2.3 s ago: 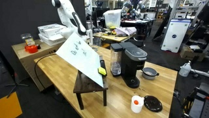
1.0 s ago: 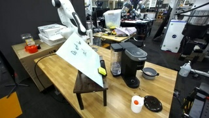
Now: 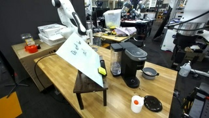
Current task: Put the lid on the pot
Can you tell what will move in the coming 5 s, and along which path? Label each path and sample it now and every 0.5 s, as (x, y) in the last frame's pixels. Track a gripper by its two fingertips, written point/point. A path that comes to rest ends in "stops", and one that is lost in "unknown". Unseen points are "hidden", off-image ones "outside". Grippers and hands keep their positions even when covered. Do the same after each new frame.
gripper: (172, 60)/(173, 67) (165, 76)/(166, 85) (164, 76)/(165, 85) (162, 80)/(161, 88) (161, 86)/(160, 93) (163, 95)/(164, 104) (162, 95)/(163, 104) (162, 95)/(164, 105) (157, 96)/(159, 105) (154, 97)/(156, 107) (153, 98)/(154, 108)

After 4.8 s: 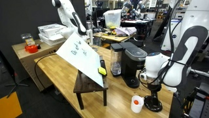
dark round lid: (153, 104) (152, 104) (152, 105) (153, 104) (161, 97) (160, 91) (162, 83) (164, 72) (164, 69) (162, 69) (156, 68)
gripper: (153, 98)/(155, 107) (152, 99)/(153, 106) (152, 101)/(152, 105) (153, 100)/(153, 103) (161, 94)/(160, 97) (159, 88)/(159, 90) (163, 80)/(162, 83) (165, 68)/(164, 69) (165, 65)/(164, 66) (164, 66)/(162, 67) (158, 66)/(157, 67)

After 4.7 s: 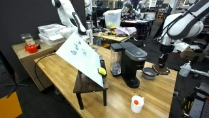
dark round lid: (161, 69) (154, 67) (151, 66) (151, 66) (151, 67) (150, 70) stops
gripper: (162, 66)/(161, 68) (156, 65)/(154, 66) (152, 64)/(151, 65) (152, 64)/(151, 65) (152, 64)/(151, 66) (151, 68)/(150, 69) (150, 69)/(149, 70) (150, 67)/(148, 68) (150, 67)/(148, 68) stops

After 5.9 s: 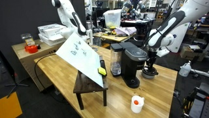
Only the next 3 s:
gripper: (151, 67)/(149, 69) (152, 66)/(148, 69) (152, 66)/(148, 69) (160, 66)/(156, 69) (171, 60)/(169, 65) (170, 58)/(170, 64) (170, 57)/(172, 64)

